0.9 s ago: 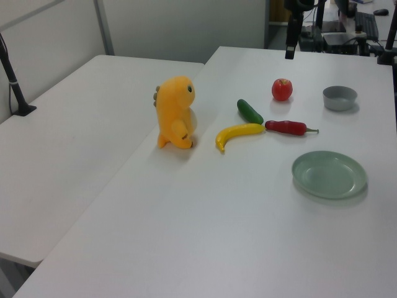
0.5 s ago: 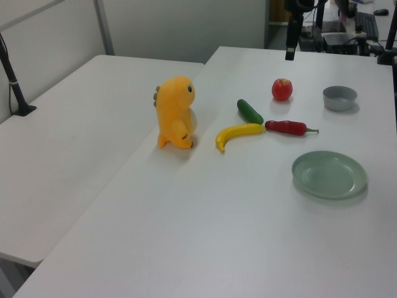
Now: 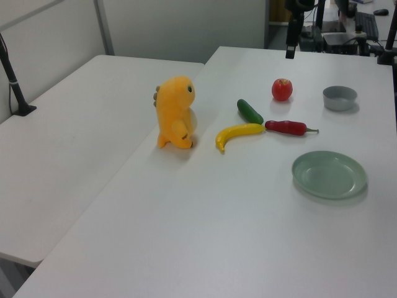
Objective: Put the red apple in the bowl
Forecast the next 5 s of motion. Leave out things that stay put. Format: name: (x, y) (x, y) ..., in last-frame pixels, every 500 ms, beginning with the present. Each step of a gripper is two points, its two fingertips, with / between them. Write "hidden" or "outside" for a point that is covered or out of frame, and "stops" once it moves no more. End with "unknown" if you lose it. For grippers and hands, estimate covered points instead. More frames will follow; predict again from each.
red apple: (282, 90) (282, 90) (282, 90) (282, 90) (282, 90) (282, 90) (282, 89) (283, 88) (283, 88) (284, 85) (294, 67)
gripper: (294, 46)/(289, 58) (285, 42)/(277, 53) (283, 45)/(276, 56) (289, 53)/(287, 65) (282, 67)/(280, 79) (279, 72)/(276, 85) (281, 78)/(279, 92) (285, 80)/(284, 93) (286, 83)/(285, 95) (286, 82)/(286, 94) (293, 64)/(293, 75)

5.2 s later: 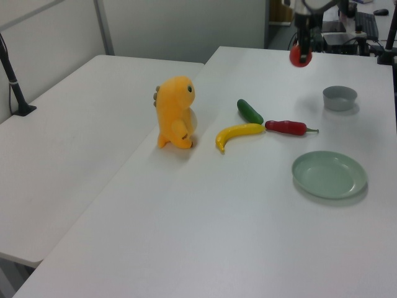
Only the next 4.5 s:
red apple: (301, 56) (325, 45) (338, 59) (340, 82) (340, 91) (340, 93) stops
gripper: (302, 52)/(302, 63) (329, 37)/(330, 46) (346, 57)/(346, 65) (343, 79)/(340, 89) (343, 88)/(340, 98) (344, 85)/(340, 98) (338, 68)/(332, 80) (321, 35)/(313, 44) (304, 45)/(297, 55) (298, 51)/(294, 62)

